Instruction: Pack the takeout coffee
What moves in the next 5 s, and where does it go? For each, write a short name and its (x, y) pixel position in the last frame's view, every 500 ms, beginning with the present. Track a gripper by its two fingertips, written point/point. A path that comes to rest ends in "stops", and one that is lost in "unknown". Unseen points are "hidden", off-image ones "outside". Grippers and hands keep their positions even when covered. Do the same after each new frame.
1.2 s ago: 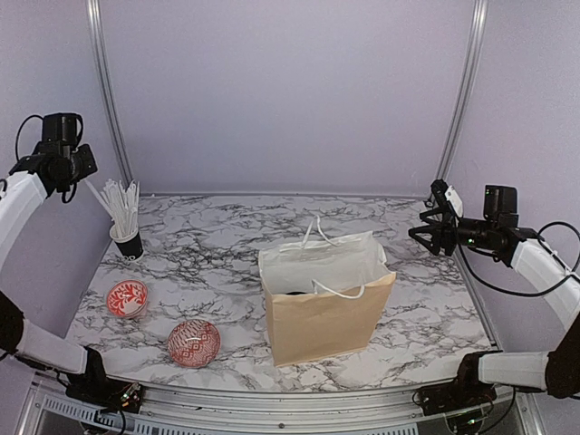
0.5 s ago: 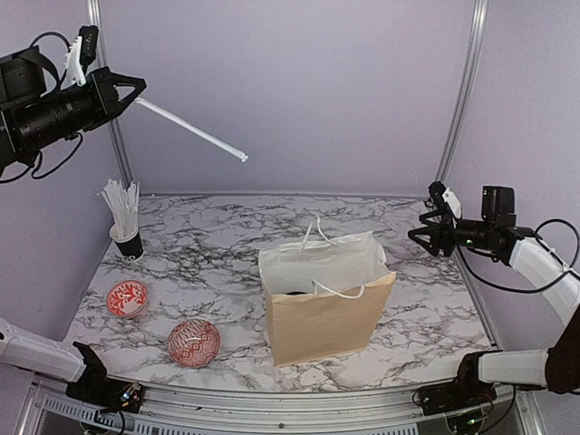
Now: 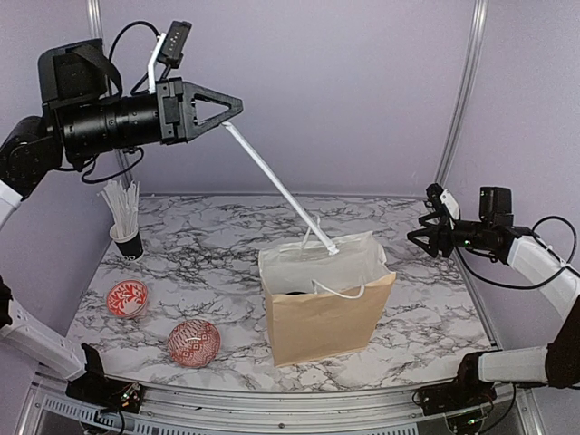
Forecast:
white paper-wrapped straw: (280, 187) (337, 257) (359, 292) hidden hidden hidden hidden hidden hidden hidden hidden
robot's left gripper: (241, 106)/(241, 106) (335, 200)/(335, 200) (339, 227)/(350, 236) (192, 148)/(219, 154) (84, 201)/(98, 198) (82, 195)/(92, 188) (86, 195)/(97, 185) (92, 195)/(99, 188) (97, 192)/(97, 192) (90, 184)/(93, 181) (97, 196)/(103, 188)
robot's right gripper: (409, 236)/(419, 221) (409, 236)/(419, 222) (409, 237)/(419, 222) (408, 240)/(418, 226) (407, 241)/(417, 226) (405, 242)/(415, 227) (404, 243)/(415, 227) (405, 243)/(415, 228) (404, 244)/(414, 228) (400, 247)/(409, 231) (400, 248)/(410, 231)

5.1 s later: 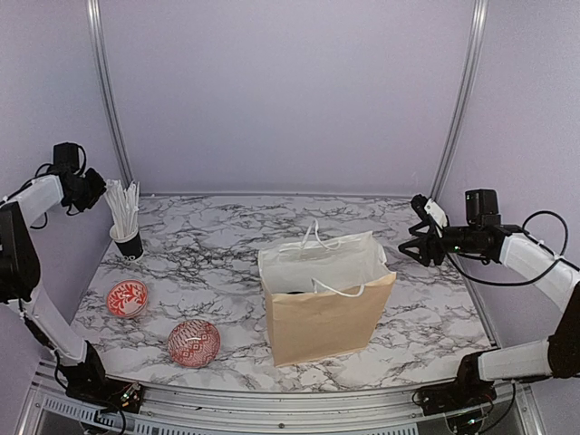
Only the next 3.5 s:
white paper-wrapped straw: (120, 218) (117, 207) (114, 196) (151, 129) (200, 128) (257, 194) (314, 260) (343, 294)
robot's left gripper: (98, 196)/(103, 189) (100, 195)/(102, 193) (91, 165)/(92, 165) (95, 89)/(95, 89) (193, 62)/(193, 62) (339, 171)/(339, 171) (327, 210)/(343, 217) (192, 141)/(226, 148)
robot's right gripper: (400, 248)/(409, 232) (399, 248)/(409, 232) (397, 250)/(406, 234) (396, 251)/(405, 235) (396, 252)/(405, 236) (396, 252)/(406, 236) (396, 253)/(405, 237) (399, 231)/(412, 213)

